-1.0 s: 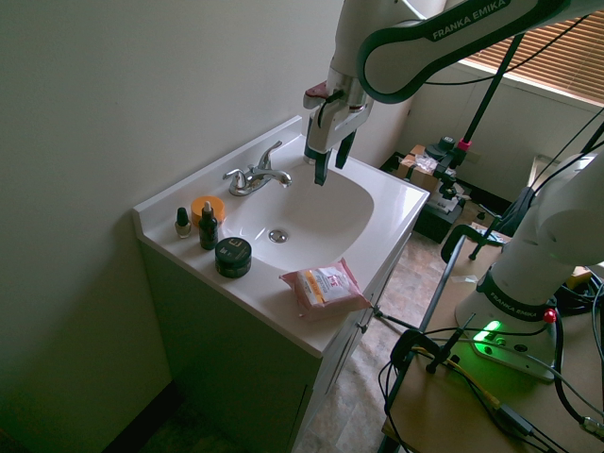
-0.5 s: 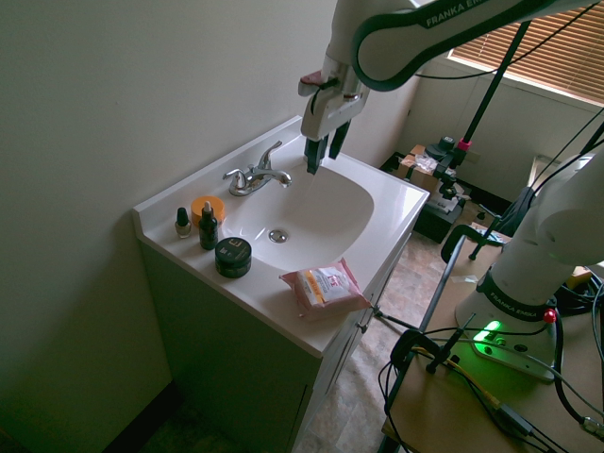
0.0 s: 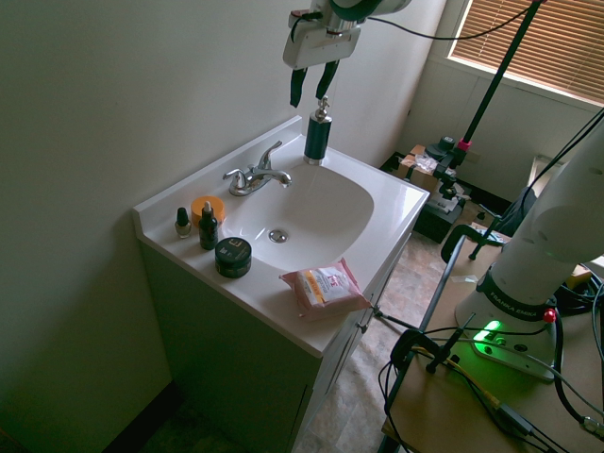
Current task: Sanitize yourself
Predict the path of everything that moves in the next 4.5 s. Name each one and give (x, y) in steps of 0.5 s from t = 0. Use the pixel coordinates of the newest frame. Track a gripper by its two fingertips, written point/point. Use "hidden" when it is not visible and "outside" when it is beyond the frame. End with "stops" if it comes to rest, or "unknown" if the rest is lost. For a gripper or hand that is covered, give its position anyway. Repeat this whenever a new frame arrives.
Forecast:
robot gripper: (293, 106)/(319, 98) (304, 100)/(322, 96) (314, 95)/(324, 93) (323, 93)/(327, 94) (325, 99)/(329, 100) (325, 97)/(328, 98) (320, 99)/(324, 100) (315, 100)/(320, 99) (309, 100)/(316, 99) (306, 100)/(313, 98)

